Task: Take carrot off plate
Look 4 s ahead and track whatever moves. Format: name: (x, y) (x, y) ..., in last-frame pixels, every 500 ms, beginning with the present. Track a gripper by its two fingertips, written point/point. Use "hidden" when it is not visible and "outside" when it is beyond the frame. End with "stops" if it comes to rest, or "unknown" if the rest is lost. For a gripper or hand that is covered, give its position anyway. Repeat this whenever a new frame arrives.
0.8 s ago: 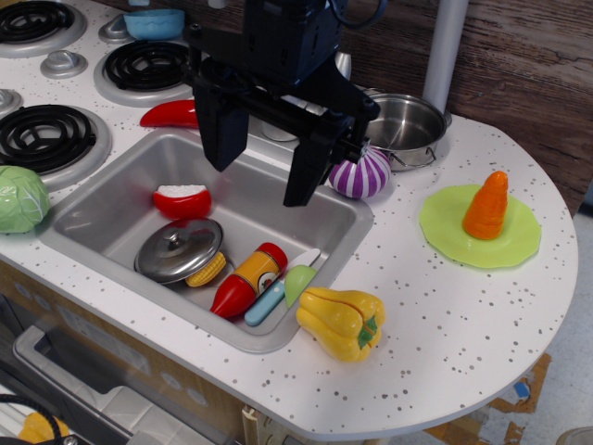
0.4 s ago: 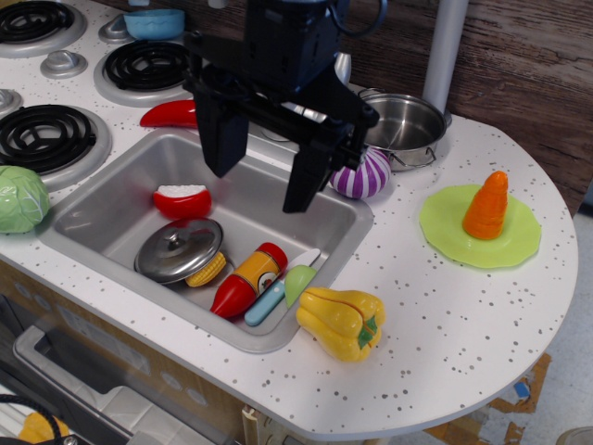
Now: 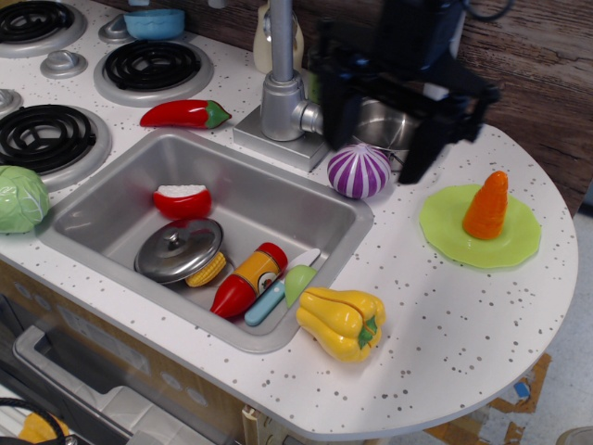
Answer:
orange toy carrot: (486, 208) (486, 208) (486, 208) (486, 208) (485, 208) (481, 209) (470, 215) (467, 247) (462, 284)
black robot gripper: (335, 148)/(408, 183) (390, 155)/(459, 184) (445, 161)/(510, 186) (466, 174)/(524, 195) (463, 190)/(513, 209) (459, 205)/(503, 221) (448, 212)/(493, 229) (443, 246)/(492, 262) (438, 274)/(497, 292)

